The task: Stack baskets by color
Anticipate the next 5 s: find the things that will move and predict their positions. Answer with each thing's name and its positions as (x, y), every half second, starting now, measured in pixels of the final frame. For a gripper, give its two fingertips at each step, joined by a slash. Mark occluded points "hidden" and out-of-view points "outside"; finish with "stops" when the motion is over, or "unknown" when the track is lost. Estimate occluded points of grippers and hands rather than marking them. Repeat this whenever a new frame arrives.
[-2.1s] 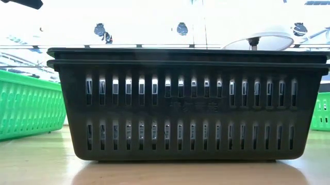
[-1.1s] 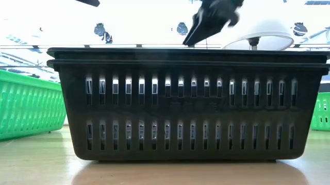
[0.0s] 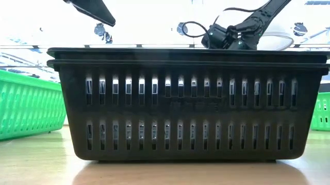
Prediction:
white plastic basket: hidden hidden hidden (180, 44) (177, 48) (174, 55) (172, 55) (171, 54) (164, 51) (149, 44) (136, 43)
robot's left gripper: (115, 25)/(116, 23) (116, 26)/(117, 24) (128, 23)/(126, 22) (151, 13)/(148, 16) (162, 31)/(160, 37) (156, 38)/(148, 45) (161, 52)/(154, 57) (152, 59)/(151, 59) (146, 58)/(146, 58) (126, 34)/(126, 34) (104, 41)/(103, 41)
robot's right gripper: (202, 97)/(201, 98) (203, 90)/(203, 90) (205, 55)/(205, 55) (207, 40)/(206, 40) (206, 42)/(206, 42) (202, 49)/(202, 49) (203, 51)/(203, 51) (201, 49)/(200, 48) (194, 29)/(188, 27) (207, 7)/(203, 8) (217, 16)/(213, 17)

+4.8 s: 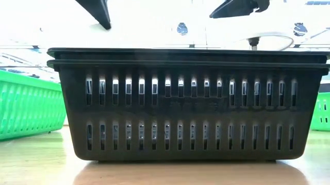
white plastic basket: (138, 39) (132, 54) hidden hidden hidden hidden hidden hidden hidden hidden hidden
robot's left gripper: (110, 30)/(110, 30) (103, 53)/(103, 54) (105, 66)/(105, 66) (104, 72)/(103, 72) (104, 72)/(103, 73) (96, 88)/(94, 88) (104, 76)/(98, 77) (120, 62)/(114, 64) (117, 74)/(112, 75) (122, 81)/(117, 82) (122, 96)/(116, 97)
robot's right gripper: (215, 16)/(212, 16) (217, 17)/(213, 17) (217, 17)/(213, 17) (217, 17)/(213, 17) (217, 17)/(213, 17) (217, 17)/(213, 17) (217, 17)/(213, 18) (217, 18)/(214, 19) (219, 20)/(215, 21) (219, 22)/(215, 22) (221, 23)/(216, 24)

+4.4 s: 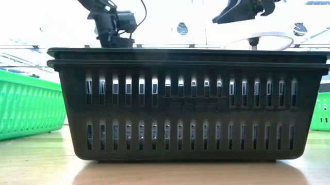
white plastic basket: hidden hidden hidden hidden hidden hidden hidden hidden (108, 32) (109, 35) (109, 40)
robot's left gripper: (122, 76)/(116, 78) (121, 94)/(115, 95) (121, 102)/(115, 103) (123, 104)/(117, 105) (120, 106)/(119, 106) (121, 93)/(121, 93) (113, 65)/(113, 65) (93, 46)/(93, 46) (79, 25)/(79, 24) (84, 23)/(83, 23) (81, 30)/(80, 30)

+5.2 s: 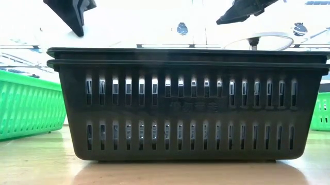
white plastic basket: (109, 42) (109, 52) (109, 54) (110, 56) hidden hidden hidden hidden hidden hidden hidden
robot's left gripper: (83, 37)/(83, 37) (86, 50)/(86, 50) (85, 56)/(84, 56) (86, 57)/(84, 57) (86, 57)/(85, 57) (93, 55)/(90, 55) (104, 48)/(103, 47) (107, 36)/(105, 33) (128, 10)/(127, 5) (129, 12)/(127, 8) (134, 21)/(134, 17)
robot's right gripper: (224, 18)/(220, 22) (224, 18)/(220, 22) (224, 18)/(220, 22) (224, 18)/(220, 22) (224, 18)/(220, 22) (224, 18)/(220, 22) (227, 11)/(222, 20) outside outside outside outside

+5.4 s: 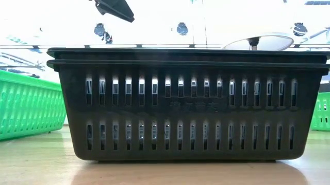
black slotted basket: hidden hidden hidden hidden hidden hidden (180, 3) (190, 8) (184, 11) (179, 13) (175, 14)
robot's left gripper: (134, 20)/(133, 17) (134, 20)/(133, 17) (134, 20)/(133, 17) (134, 20)/(133, 17) (132, 22)/(132, 19) (131, 24)/(131, 20) (131, 24)/(132, 20) outside outside outside outside

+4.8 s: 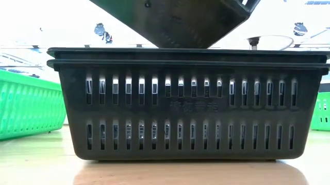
black slotted basket: (176, 14) (173, 14) (175, 10) (177, 6) (181, 3) (193, 10) (196, 18) (195, 25) (190, 55) (187, 85) (187, 85)
robot's left gripper: outside outside outside outside outside outside outside (155, 7)/(154, 5) (151, 18)/(147, 8) (151, 21)/(146, 2) outside

